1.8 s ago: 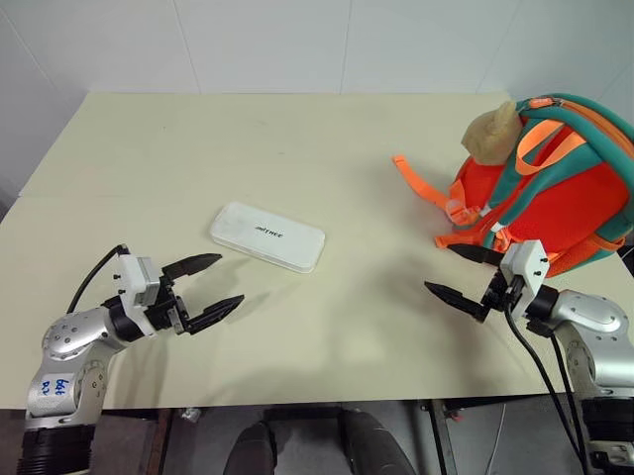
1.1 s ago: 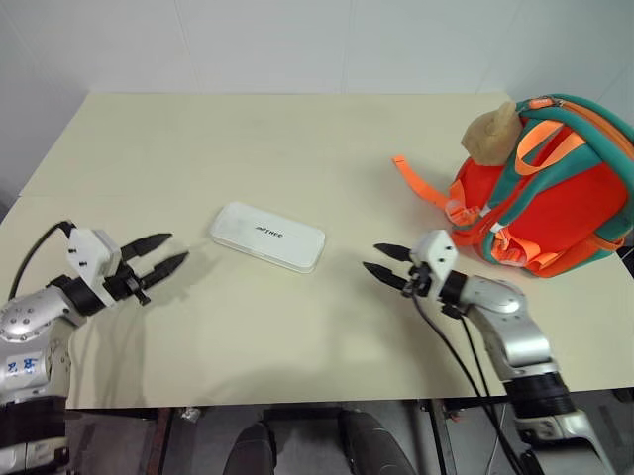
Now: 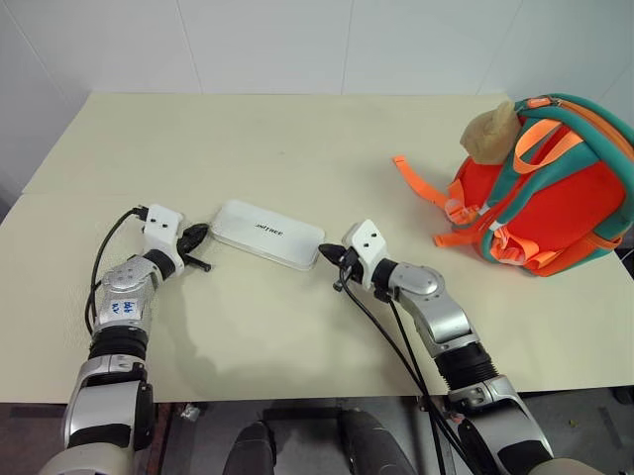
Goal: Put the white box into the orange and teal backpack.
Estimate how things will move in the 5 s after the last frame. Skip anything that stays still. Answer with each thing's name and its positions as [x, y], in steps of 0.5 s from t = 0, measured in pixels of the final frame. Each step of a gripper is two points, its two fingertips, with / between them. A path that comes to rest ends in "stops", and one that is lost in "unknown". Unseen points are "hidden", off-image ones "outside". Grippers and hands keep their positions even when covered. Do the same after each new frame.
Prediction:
white box: [267, 235] [276, 238] [285, 241] [294, 243] [290, 242] [303, 250] [311, 256] [318, 261] [322, 265] [330, 272] [332, 276]
orange and teal backpack: [550, 188] [550, 188] [550, 188] [553, 189] [553, 189] [553, 189] [557, 191] [562, 193] stops
tan plush zipper charm: [491, 136] [491, 136] [491, 136] [493, 137] [493, 137] [493, 137] [499, 138] [504, 140] stops
left gripper: [208, 225]/[207, 228] [218, 223]/[217, 226] [229, 222]/[228, 225] [243, 219]/[242, 223] [236, 217]/[236, 220] [248, 238]/[248, 241] [250, 245]/[250, 248] [253, 251]/[253, 254] [262, 251]/[263, 254] [269, 265]/[270, 268] [260, 266]/[265, 271]
right gripper: [319, 245]/[318, 248] [335, 249]/[334, 251] [352, 252]/[351, 254] [360, 254]/[359, 256] [344, 256]/[343, 258] [361, 254]/[360, 257] [368, 262]/[367, 265] [376, 270]/[375, 273] [381, 276]/[380, 279] [391, 275]/[390, 278] [399, 280]/[395, 290]

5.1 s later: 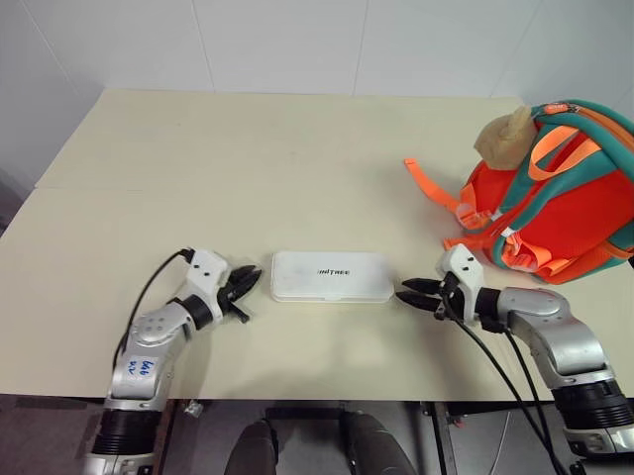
white box: [332, 276] [332, 276] [338, 278] [338, 279] [339, 280] [344, 287] [344, 294] [325, 278] [313, 256] stops
orange and teal backpack: [563, 194] [563, 194] [575, 198] [578, 199] [580, 201] [577, 199] [570, 195] [567, 193] [572, 195] [574, 196] [565, 190]
tan plush zipper charm: [505, 141] [505, 141] [518, 143] [521, 144] [524, 145] [522, 145] [514, 142] [511, 140] [517, 142] [518, 142] [513, 137]
left gripper: [256, 265]/[263, 270] [228, 264]/[255, 276] [277, 271]/[296, 275] [288, 273]/[306, 277] [298, 274]/[316, 278] [302, 287]/[319, 293] [298, 300]/[315, 307] [284, 295]/[300, 298] [276, 278]/[289, 280] stops
right gripper: [401, 282]/[395, 294] [437, 264]/[417, 287] [407, 274]/[390, 295] [403, 281]/[386, 303] [399, 287]/[382, 311] [402, 284]/[384, 310] [404, 286]/[386, 313] [453, 249]/[426, 270] [505, 236]/[463, 245] [539, 234]/[493, 238] [521, 208]/[482, 205]

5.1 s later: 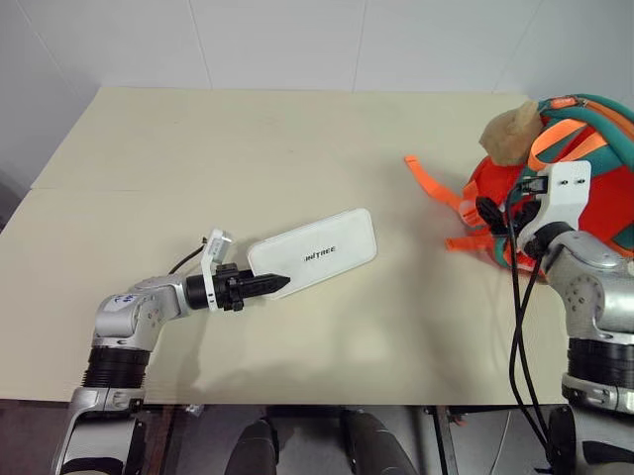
white box: [313, 253] [297, 244] [263, 234] [233, 216] [219, 173] [244, 210] [267, 223] [314, 209] [376, 217] hidden hidden
orange and teal backpack: [563, 189] [540, 179] [472, 184] [402, 207] [408, 224] [411, 229] [414, 233] [413, 234] [416, 237] [428, 237] [418, 242]
tan plush zipper charm: [511, 136] [486, 128] [413, 146] [350, 189] [376, 218] [378, 226] [377, 233] [372, 233] [368, 230] [367, 221] [367, 236]
left gripper: [277, 278]/[291, 279] [267, 270]/[279, 271] [238, 263]/[249, 263] [207, 255]/[219, 254] [186, 236]/[199, 234] [202, 257]/[215, 258] [220, 254]/[233, 260] [260, 213]/[271, 233] [324, 212]/[334, 235] [368, 209]/[362, 232] [342, 201]/[330, 240]
right gripper: [515, 201]/[477, 197] [458, 192]/[445, 190] [403, 210]/[393, 210] [388, 258]/[378, 261] [417, 274]/[409, 277] [414, 282]/[407, 285] [414, 292]/[407, 295] [407, 295]/[399, 298] [399, 298]/[391, 301] [394, 301]/[386, 304] [394, 302]/[386, 305]

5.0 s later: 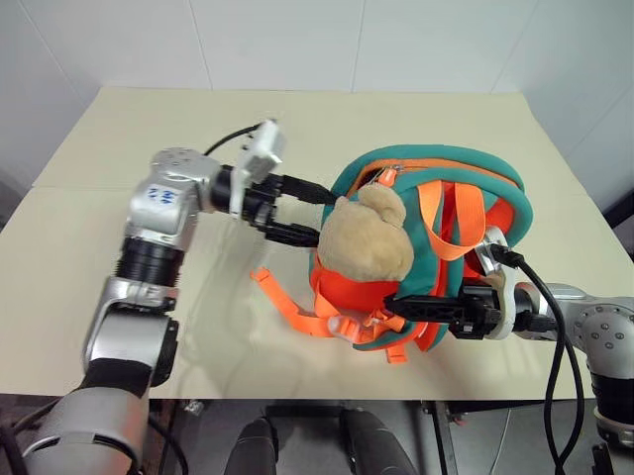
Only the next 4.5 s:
orange and teal backpack: [418, 242] [419, 240] [419, 241] [421, 238] [418, 239] [410, 239] [401, 238] [410, 236] [421, 236] [423, 236]
tan plush zipper charm: [367, 236] [361, 231] [363, 237] [364, 228] [356, 224] [326, 229] [290, 253] [296, 258] [299, 256] [298, 264]
left gripper: [342, 201]/[330, 240] [330, 187]/[318, 239] [361, 206]/[348, 264] [368, 198]/[363, 255] [356, 201]/[353, 240] [319, 209]/[318, 236] [282, 235]/[286, 257] [274, 250]/[281, 276] [255, 256]/[264, 295] [245, 261]/[255, 306]
right gripper: [394, 302]/[386, 305] [392, 300]/[384, 303] [392, 300]/[384, 303] [391, 301]/[383, 304] [390, 300]/[382, 303] [389, 299]/[381, 302] [384, 298]/[376, 301] [410, 286]/[396, 300] [456, 267]/[431, 298] [479, 262]/[455, 302]

